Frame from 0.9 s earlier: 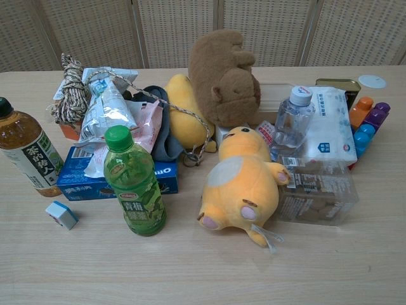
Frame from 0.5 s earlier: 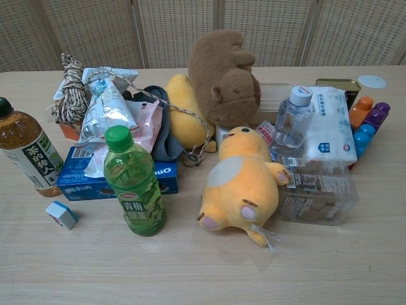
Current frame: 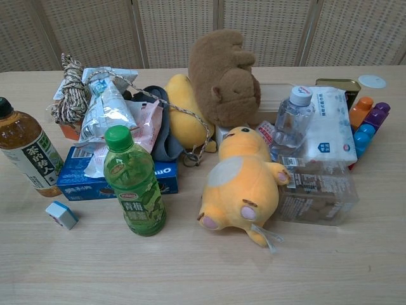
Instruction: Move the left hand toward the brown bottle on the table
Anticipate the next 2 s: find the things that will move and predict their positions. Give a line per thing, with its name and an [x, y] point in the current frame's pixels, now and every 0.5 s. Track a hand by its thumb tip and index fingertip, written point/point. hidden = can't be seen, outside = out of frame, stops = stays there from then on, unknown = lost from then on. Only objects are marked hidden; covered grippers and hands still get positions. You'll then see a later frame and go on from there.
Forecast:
brown tea bottle: [29, 150] [28, 149] [23, 132] [13, 59] [5, 9]
left robot hand: outside [30, 166]/[26, 102] [34, 161]/[19, 116] outside outside

